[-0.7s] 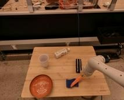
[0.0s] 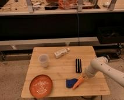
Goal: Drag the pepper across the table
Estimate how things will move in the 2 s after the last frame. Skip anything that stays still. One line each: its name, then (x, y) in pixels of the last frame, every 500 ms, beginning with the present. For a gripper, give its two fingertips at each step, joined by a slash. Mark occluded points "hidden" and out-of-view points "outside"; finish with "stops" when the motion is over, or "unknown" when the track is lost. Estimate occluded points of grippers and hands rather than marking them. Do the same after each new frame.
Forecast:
orange pepper: (78, 82) (79, 84) (80, 85) (80, 86) (80, 86)
robot's right gripper: (83, 78)/(83, 78) (83, 79)/(83, 78) (84, 80)/(83, 79) (84, 80)/(84, 79) (84, 81)/(83, 80)

